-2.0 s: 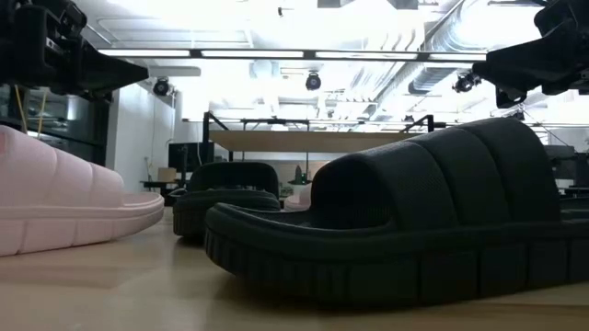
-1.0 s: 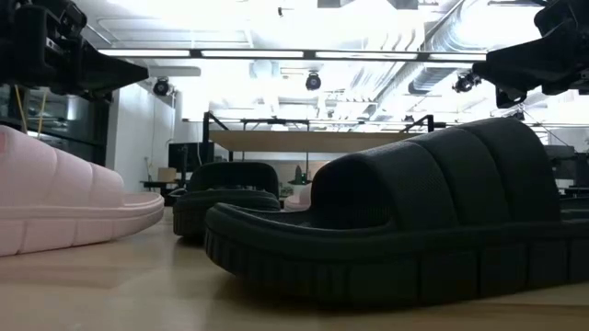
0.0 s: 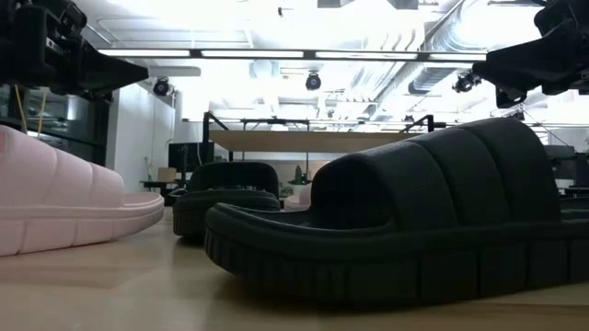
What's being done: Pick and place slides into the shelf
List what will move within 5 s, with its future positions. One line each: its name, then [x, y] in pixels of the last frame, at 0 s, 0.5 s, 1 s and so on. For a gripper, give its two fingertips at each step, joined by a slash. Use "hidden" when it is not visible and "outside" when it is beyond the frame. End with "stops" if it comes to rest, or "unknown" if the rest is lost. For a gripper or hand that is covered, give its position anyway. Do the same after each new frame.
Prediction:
robot's left gripper: [152, 74]/[152, 73] [152, 74]/[152, 73] [152, 74]/[152, 73] [152, 74]/[152, 74] [152, 74]/[152, 74] [152, 74]/[152, 74] [152, 69]/[152, 69] [145, 44]/[144, 43] [147, 7]/outside [147, 18]/outside [146, 13]/outside
robot's right gripper: [485, 60]/[473, 69] [485, 60]/[473, 69] [485, 60]/[473, 69] [485, 60]/[474, 69] [485, 60]/[473, 69] [485, 60]/[473, 69] [485, 55]/[473, 65] [474, 45]/[466, 54] [463, 26]/[455, 32] [408, 66]/[404, 63] [391, 111]/[388, 102]

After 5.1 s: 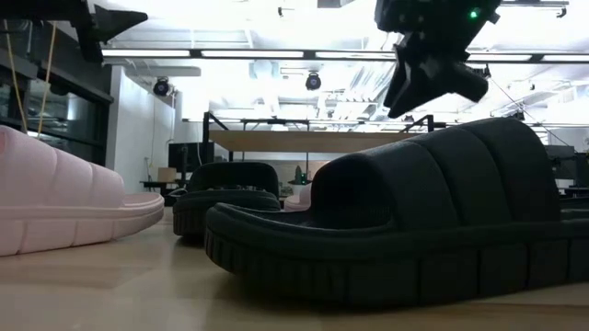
pink slide sandal: [348, 198] [348, 198] [348, 198] [348, 198] [348, 198] [349, 198] [349, 198] [351, 193] [355, 181] [359, 169] [380, 124]
robot's left gripper: [147, 16]/outside [151, 23]/outside [155, 26]/outside stops
robot's right gripper: [389, 117]/[385, 108] [381, 127]/[378, 120] [374, 130]/[371, 124] [374, 188]/[369, 173] [359, 183]/[356, 161] [348, 181]/[348, 161] [345, 209]/[344, 187] [343, 195]/[344, 183] [344, 191]/[344, 190] [352, 162]/[352, 162] [355, 126]/[355, 126]

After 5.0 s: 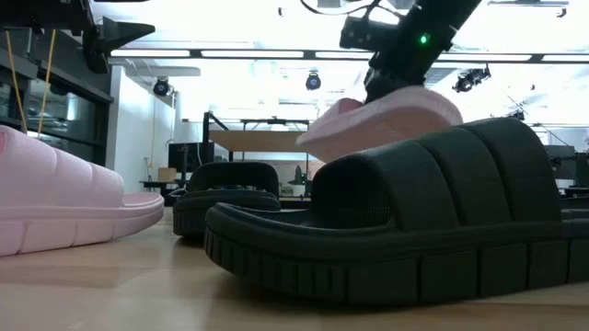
pink slide sandal: [380, 124] [388, 92] [393, 91] [381, 102] [379, 111] [388, 117] [389, 119] [391, 120] [394, 120] [399, 121] [401, 121]
wooden shelf with black frame: [318, 154] [318, 154] [318, 154] [318, 154] [318, 154] [318, 154] [318, 154] [319, 154] [323, 154] [329, 154] [330, 154]
robot's left gripper: [155, 26]/[153, 0] [155, 27]/[153, 0] [156, 34]/[155, 10] stops
robot's right gripper: [355, 126]/[355, 126] [363, 82]/[363, 82] [375, 84]/[375, 84] [369, 98]/[369, 98] [370, 103]/[370, 103] [380, 108]/[380, 108] [379, 112]/[379, 112] [385, 116]/[385, 116] [390, 120]/[390, 120] [390, 125]/[390, 124] [387, 129]/[389, 125]

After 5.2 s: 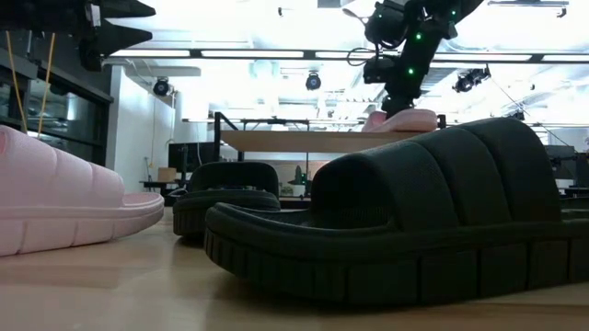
robot's left gripper: [152, 33]/[155, 14] [152, 33]/[155, 14] [152, 33]/[155, 14] [154, 29]/[155, 8] [157, 25]/[152, 3] [152, 44]/[137, 18] [167, 35]/[143, 6] [135, 2]/outside outside [76, 25]/[0, 6] [51, 61]/outside
robot's right gripper: [385, 127]/[387, 122] [383, 125]/[385, 119] [381, 114]/[383, 111] [374, 112]/[377, 114] [355, 86]/[356, 90] [336, 44]/[337, 51] [352, 45]/[353, 51] [353, 49]/[354, 54] [359, 64]/[361, 70] [356, 44]/[359, 53] [355, 41]/[358, 49]

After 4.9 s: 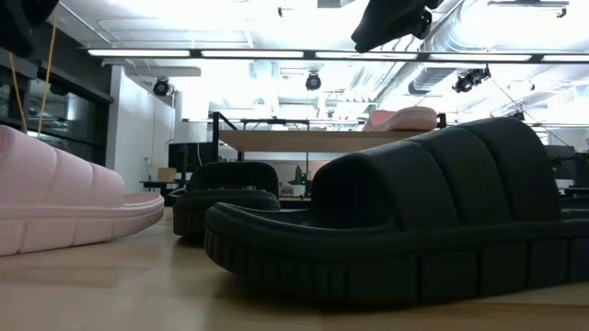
pink slide sandal: [44, 200] [44, 200] [44, 200] [48, 199] [55, 199] [50, 194] [40, 174] [53, 108] [76, 82] [109, 58] [129, 40]
robot's left gripper: [55, 60]/outside [39, 95]/outside [57, 150]/outside [97, 166]/[48, 187] [94, 166]/[75, 176] [77, 175]/[75, 175] [58, 156]/[57, 157] [96, 89]/[95, 89] [129, 82]/[128, 83] [173, 61]/[173, 61] [189, 36]/[189, 37]
robot's right gripper: [355, 40]/[358, 49] [350, 39]/[353, 47] [348, 38]/[350, 46] [348, 39]/[350, 46] [348, 39]/[350, 46] [348, 39]/[350, 46] [350, 35]/[351, 42] [353, 4]/[352, 10] outside outside outside

